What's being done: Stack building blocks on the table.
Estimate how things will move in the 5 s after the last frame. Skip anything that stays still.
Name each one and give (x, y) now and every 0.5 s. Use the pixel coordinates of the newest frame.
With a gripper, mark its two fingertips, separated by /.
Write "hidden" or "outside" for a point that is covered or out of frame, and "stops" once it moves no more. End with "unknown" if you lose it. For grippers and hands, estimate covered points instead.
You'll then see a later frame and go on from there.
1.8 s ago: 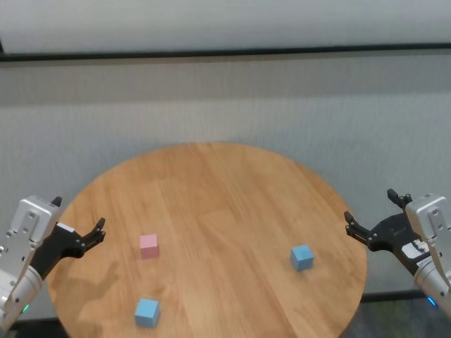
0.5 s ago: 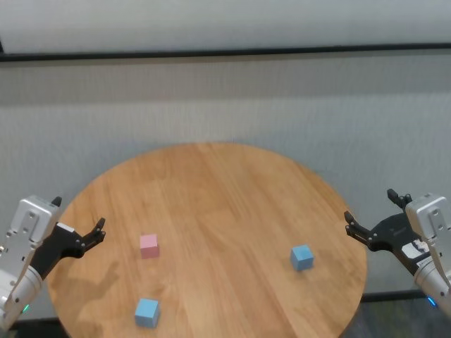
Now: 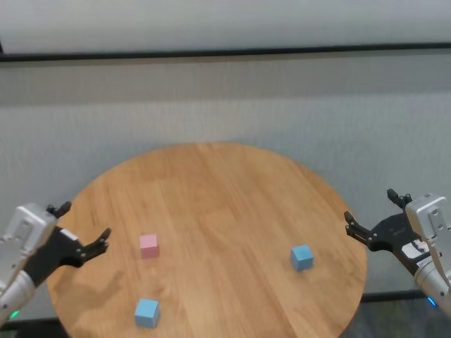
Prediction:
robot's left gripper: (64, 199)/(101, 224) (73, 209)/(105, 236) (86, 214)/(116, 243) (91, 225)/(118, 258) (103, 241)/(128, 276) (117, 250)/(140, 287) (128, 265)/(150, 304) (137, 271)/(159, 308) (142, 275)/(163, 312) (145, 280)/(166, 317) (147, 281)/(167, 318)

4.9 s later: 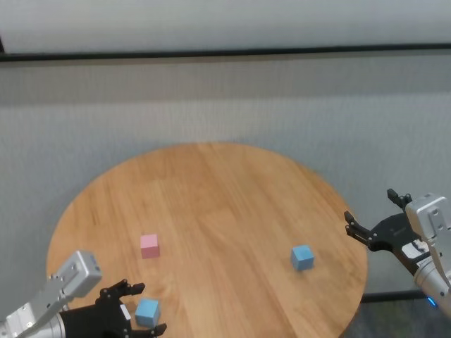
light blue cube: (147, 313) (147, 313) (147, 313) (147, 313) (148, 314) (149, 315) (145, 268) (162, 235) (191, 239) (200, 238) (203, 237)
robot's left gripper: (147, 281)/(167, 318) (148, 283)/(168, 320) (148, 285)/(168, 322) (149, 287)/(168, 322) (151, 290)/(166, 317) (150, 285)/(162, 305) (147, 244)/(160, 261) (165, 217)/(180, 233) (193, 221)/(206, 237) (201, 218)/(215, 233) (204, 215)/(218, 230)

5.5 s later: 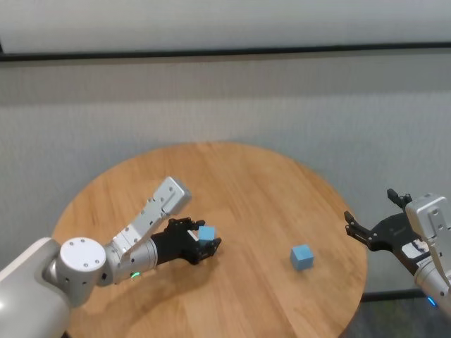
robot's left gripper: (205, 219)/(219, 235) (202, 219)/(217, 236) (187, 202)/(209, 225) (150, 186)/(177, 213) (127, 194)/(155, 222) stops
robot's right gripper: (347, 212)/(386, 193) (347, 212)/(386, 193) (347, 212)/(386, 193) (347, 212)/(386, 193) (345, 211)/(385, 191) (337, 206)/(376, 185) (324, 210)/(363, 191) (311, 225)/(350, 210) (304, 241)/(343, 228) (300, 255)/(340, 244) (295, 264)/(335, 254)

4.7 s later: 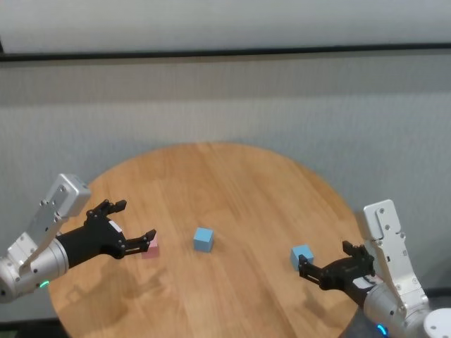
robot's right gripper: (298, 259)/(338, 248) (292, 267)/(332, 257) (287, 270)/(326, 259) (285, 267)/(324, 255) (283, 264)/(322, 253) (279, 264)/(316, 252) stops

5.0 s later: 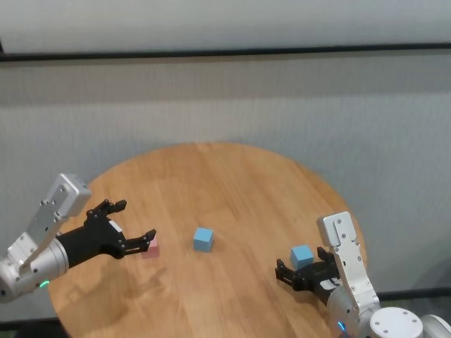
light blue cube: (302, 258) (302, 258) (302, 258) (302, 258) (302, 257) (302, 257) (297, 230) (262, 198) (232, 195) (227, 197) (226, 197)
robot's right gripper: (278, 261)/(315, 251) (277, 260)/(314, 249) (278, 259)/(315, 249) (280, 258)/(313, 249) (286, 257)/(308, 251) (290, 252)/(305, 248) (280, 226)/(294, 221) (242, 198)/(254, 192) (213, 196)/(225, 188) (210, 200)/(220, 191) (212, 200)/(221, 188)

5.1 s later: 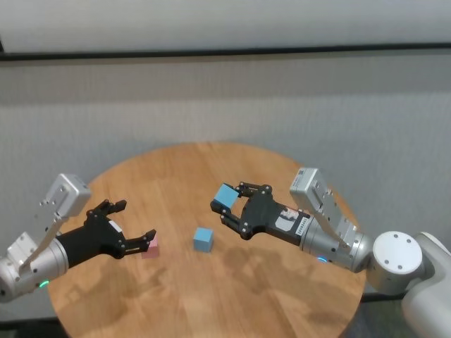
light blue cube: (225, 197) (234, 192) (234, 193) (223, 203) (214, 210) (210, 212) (207, 217) (209, 223) (208, 223) (205, 222) (204, 222)
robot's right gripper: (213, 199)/(221, 187) (220, 193)/(228, 181) (218, 202)/(227, 191) (206, 210)/(215, 200) (201, 215)/(209, 205) (197, 219)/(205, 208) (196, 223)/(204, 213) (196, 228)/(204, 218) (194, 229)/(203, 219) stops

